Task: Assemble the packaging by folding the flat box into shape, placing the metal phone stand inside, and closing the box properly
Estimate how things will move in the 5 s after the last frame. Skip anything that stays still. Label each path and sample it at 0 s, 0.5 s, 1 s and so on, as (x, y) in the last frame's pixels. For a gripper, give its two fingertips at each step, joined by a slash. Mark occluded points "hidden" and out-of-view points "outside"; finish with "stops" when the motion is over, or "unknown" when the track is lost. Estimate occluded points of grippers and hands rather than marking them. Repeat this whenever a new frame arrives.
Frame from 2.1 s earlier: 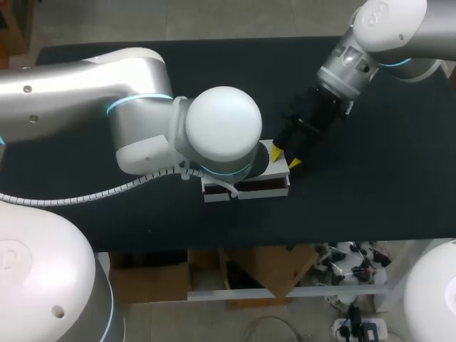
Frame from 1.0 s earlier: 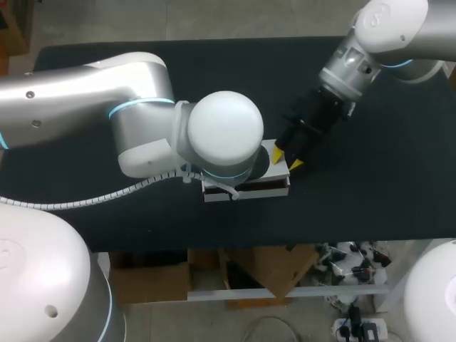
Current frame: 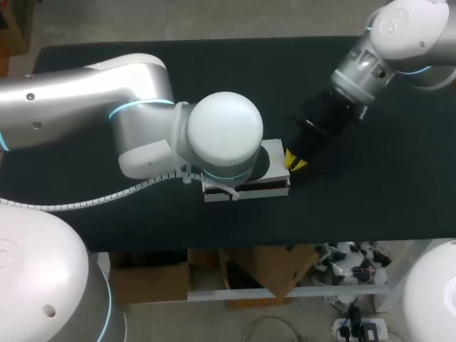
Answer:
left gripper: (234, 172)/(239, 173) (234, 172)/(239, 173) (234, 172)/(239, 173) (234, 172)/(239, 173) (234, 172)/(239, 173) (234, 172)/(239, 173) (233, 173)/(239, 174) (230, 174)/(236, 176) (227, 175)/(232, 178) (220, 176)/(225, 179) (213, 178)/(217, 180)
right gripper: (287, 167)/(291, 170) (286, 169)/(290, 171) (286, 170)/(289, 172) (284, 171)/(287, 173) (281, 172)/(284, 174) stops

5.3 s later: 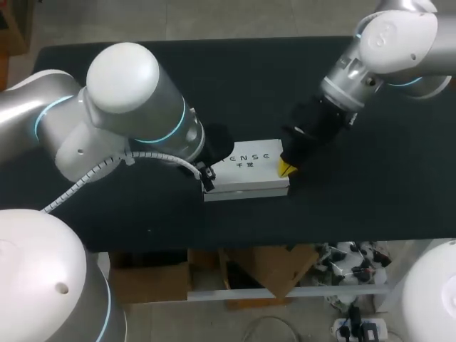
left gripper: (209, 178)/(213, 181) (210, 179)/(214, 182) (210, 181)/(214, 184) (209, 183)/(213, 186) (210, 182)/(214, 185) (208, 183)/(212, 186) (208, 181)/(212, 184) (207, 185)/(223, 192) (205, 190)/(237, 203) (206, 196)/(247, 211) (211, 202)/(251, 215)
right gripper: (279, 175)/(282, 177) (279, 175)/(282, 177) (279, 176)/(282, 179) (279, 180)/(281, 182) (279, 176)/(282, 178) (279, 179)/(282, 181) (278, 178)/(281, 181) (301, 167)/(298, 171) (330, 154)/(320, 160) (349, 142)/(336, 152) (354, 135)/(343, 150)

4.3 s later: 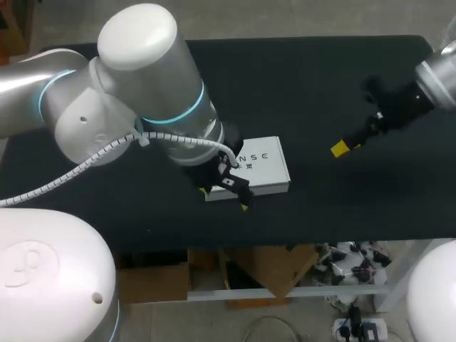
white cardboard box: (244, 169) (244, 169) (244, 169) (244, 169) (244, 169) (244, 169) (244, 168) (242, 160) (240, 143) (238, 125) (238, 108)
left gripper: (204, 193)/(245, 210) (209, 199)/(249, 213) (214, 205)/(254, 217) (221, 212)/(261, 219) (227, 219)/(268, 222) (232, 222)/(273, 222) (229, 210)/(268, 208) (224, 195)/(262, 193) (222, 177)/(259, 174) (221, 156)/(257, 153) (222, 137)/(256, 135)
right gripper: (347, 145)/(333, 153) (352, 138)/(340, 151) (358, 131)/(348, 148) (364, 130)/(351, 149) (370, 130)/(354, 150) (376, 128)/(358, 151) (376, 124)/(361, 150) (374, 121)/(359, 147) stops

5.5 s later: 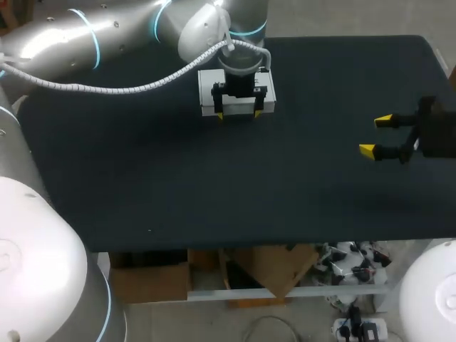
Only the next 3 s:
white cardboard box: (237, 92) (235, 78) stops
left gripper: (222, 120)/(256, 118) (222, 105)/(255, 102) (217, 103)/(251, 102) (199, 98)/(232, 103) (188, 88)/(212, 104) (191, 92)/(214, 109) (195, 95)/(216, 114)

